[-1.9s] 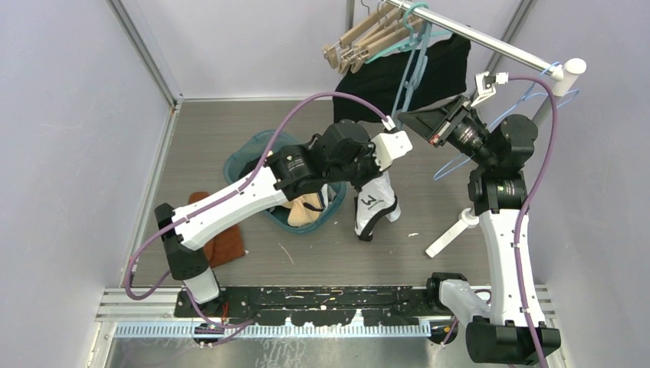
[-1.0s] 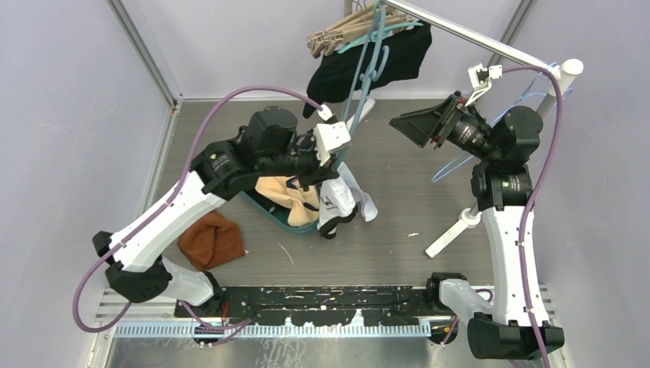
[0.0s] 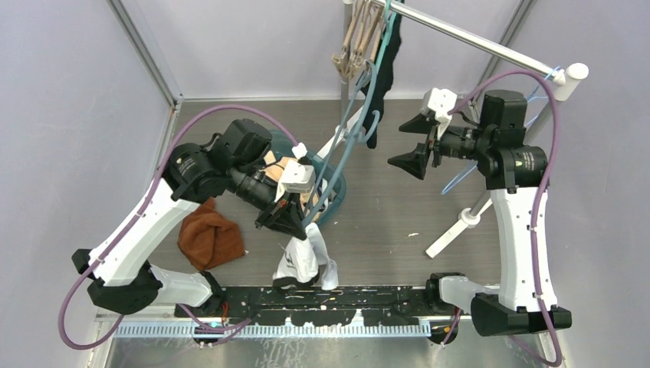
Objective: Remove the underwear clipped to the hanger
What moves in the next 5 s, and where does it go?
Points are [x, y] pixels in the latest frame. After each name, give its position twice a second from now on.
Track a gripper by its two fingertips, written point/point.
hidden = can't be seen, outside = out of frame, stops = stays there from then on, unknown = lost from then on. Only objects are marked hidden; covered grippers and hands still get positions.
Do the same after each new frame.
white underwear with black trim: [305, 260] [307, 264] [293, 278] [293, 283] [294, 277] [297, 264] stops
blue-grey plastic hanger: [343, 150] [341, 168] [331, 181] [335, 192] [345, 185] [351, 162] [352, 152] stops
robot's left gripper: [308, 235]/[307, 237] [304, 240]/[303, 241] [287, 256]/[286, 258] [296, 256]/[295, 258] [295, 252]/[294, 253] [294, 197]/[295, 218] [277, 165]/[289, 197] [260, 143]/[278, 174] [256, 202]/[259, 235] [300, 217]/[297, 247] [302, 227]/[302, 234]
robot's right gripper: [388, 160]/[398, 129] [382, 158]/[392, 123] [379, 160]/[386, 124] [372, 162]/[375, 139] [381, 154]/[381, 153] [392, 142]/[393, 139] [389, 146]/[390, 143] [390, 148]/[391, 145] [399, 144]/[401, 141] [402, 148]/[403, 145] [400, 153]/[401, 150]

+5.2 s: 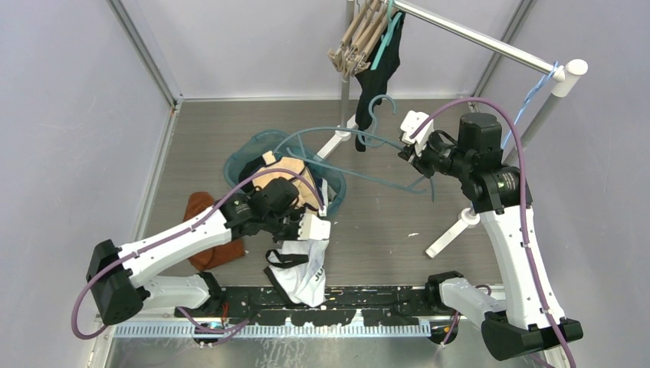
white underwear with black trim: [299, 260] [298, 239] [300, 194] [299, 204] [300, 206] [302, 206] stops
blue-grey plastic hanger: [355, 153] [356, 149] [359, 145] [357, 144] [356, 145] [356, 146] [354, 147] [354, 143] [355, 140] stops
robot's left gripper: [301, 233]/[301, 234] [301, 191]/[301, 191] [292, 149]/[292, 150] [304, 177]/[304, 178] [319, 199]/[319, 200] [317, 188]/[316, 214] [290, 193]/[286, 228] [277, 200]/[275, 216] [301, 208]/[301, 215] [290, 192]/[287, 225] [270, 191]/[265, 232]
robot's right gripper: [400, 153]/[401, 150] [401, 152]/[402, 149] [401, 150]/[403, 147] [401, 149]/[402, 147] [400, 150]/[402, 147] [396, 151]/[398, 148] [394, 143]/[395, 140] [393, 143]/[395, 140] [395, 141]/[396, 138] [394, 135]/[395, 132] [398, 132]/[399, 129]

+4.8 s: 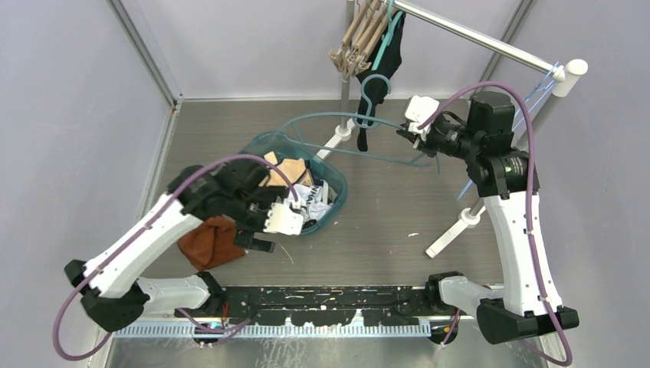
blue-grey plastic hanger: [356, 134] [358, 146] [359, 158] [358, 161] [366, 151] [391, 122] [413, 95] [420, 75] [436, 65] [435, 70] [427, 71]
robot's left gripper: [272, 209]/[262, 244] [275, 146]/[286, 188] [302, 142]/[311, 165] [299, 155]/[302, 167] [306, 161]/[307, 163] [325, 124]/[327, 126] [361, 105]/[362, 106] [365, 91]/[367, 93] [379, 81]/[381, 83] [390, 90]/[397, 99] [368, 86]/[391, 118]
robot's right gripper: [398, 130]/[399, 127] [395, 139]/[396, 136] [392, 149]/[393, 146] [391, 154]/[392, 150] [392, 153]/[399, 135] [401, 125]/[426, 93] [414, 123]/[444, 92] [423, 123]/[457, 95] [427, 126]/[462, 98] [424, 129]/[457, 102] [413, 130]/[441, 103]

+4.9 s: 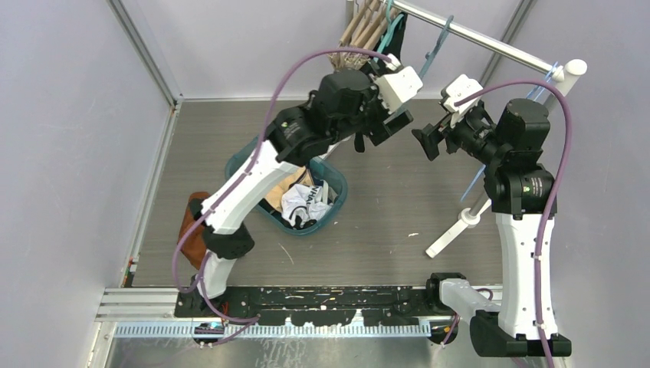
blue-grey plastic hanger: [427, 69] [430, 82] [428, 85] [431, 84] [433, 83] [435, 82] [433, 80] [433, 79] [427, 85] [430, 84] [435, 82]
black underwear: [379, 75] [380, 75] [379, 75] [380, 75] [380, 77] [381, 78] [375, 68] [361, 100] [340, 133] [319, 167] [298, 202]
teal plastic hanger: [385, 44] [385, 44] [384, 45] [386, 45] [388, 46] [391, 47] [382, 39] [375, 69] [354, 107] [331, 142] [308, 176]
robot's left gripper: [374, 88]/[395, 119] [360, 83]/[379, 107] [349, 81]/[368, 96] [352, 86]/[367, 97] [360, 83]/[373, 92] [365, 83]/[368, 85] [356, 73]/[360, 75] [344, 97]/[347, 99] [311, 136]/[313, 139] [274, 166]/[275, 170] [244, 199]/[245, 203]
robot's right gripper: [413, 130]/[442, 103] [410, 131]/[437, 105] [407, 138]/[433, 112] [407, 141]/[432, 116] [407, 143]/[431, 118] [406, 143]/[431, 118] [406, 142]/[430, 117] [405, 143]/[429, 118] [395, 144]/[414, 116] [395, 164]/[410, 132] [364, 178]/[369, 146]

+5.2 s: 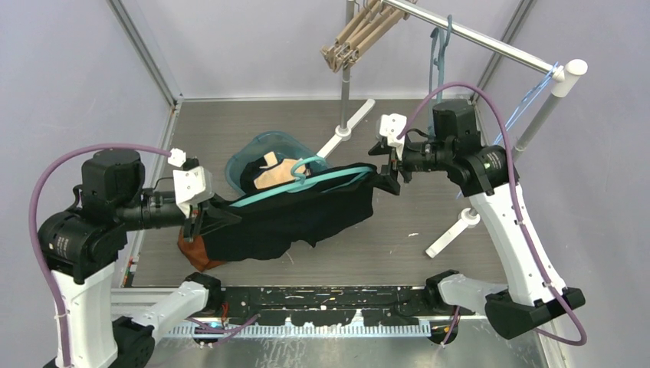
blue-grey plastic hanger: [437, 81] [432, 82] [433, 83] [436, 83] [434, 83] [429, 84] [422, 85] [420, 83] [420, 79] [422, 76] [424, 74]
black underwear: [289, 217] [290, 217] [294, 221] [299, 224] [299, 221] [298, 217] [298, 213] [299, 213] stops
teal plastic hanger: [299, 190] [299, 202] [302, 205] [303, 206] [303, 203] [303, 198] [303, 192] [306, 185] [309, 180] [311, 176] [312, 174]
robot's left gripper: [242, 209]/[243, 213] [244, 228]/[245, 232] [247, 229]/[248, 233] [248, 229]/[248, 233] [247, 224]/[248, 228] [247, 220]/[248, 224] [248, 215]/[249, 219] [251, 206]/[251, 209] [254, 198]/[254, 201] [258, 188]/[258, 190] [257, 184]/[258, 187]
robot's right gripper: [364, 182]/[368, 154] [373, 199]/[376, 170] [371, 202]/[372, 178] [373, 191]/[373, 190] [380, 185]/[380, 185] [388, 182]/[388, 181] [394, 174]/[394, 174] [390, 179]/[390, 178] [388, 185]/[388, 185] stops

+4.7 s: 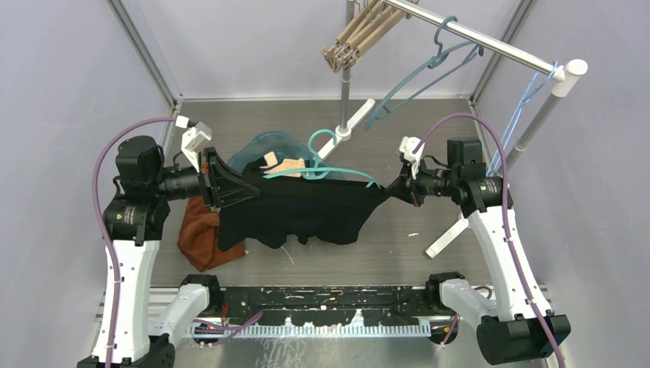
black underwear: [300, 208] [300, 207] [300, 206] [300, 204] [290, 205] [279, 212] [274, 219] [279, 227] [285, 229] [290, 220] [292, 209]
teal plastic hanger: [312, 175] [312, 173] [312, 172] [314, 165] [317, 164] [322, 174] [327, 184] [335, 192] [343, 191] [349, 185] [354, 177]
robot's left gripper: [258, 185]/[258, 188] [258, 184]/[259, 187] [258, 181]/[259, 183] [258, 172]/[259, 174] [259, 169]/[260, 172] [269, 176]/[269, 178] [274, 185]/[274, 187] [277, 188]/[276, 192] [280, 179]/[280, 193] [262, 167]/[272, 199] [250, 183]/[264, 213]
robot's right gripper: [387, 190]/[387, 190] [393, 190]/[393, 189] [392, 197]/[392, 196] [386, 203]/[386, 203] [395, 194]/[404, 180] [390, 183]/[404, 153] [361, 195]/[362, 174] [362, 194]/[363, 191] [371, 189]/[371, 186] [378, 186]/[379, 183] [384, 177]/[385, 174]

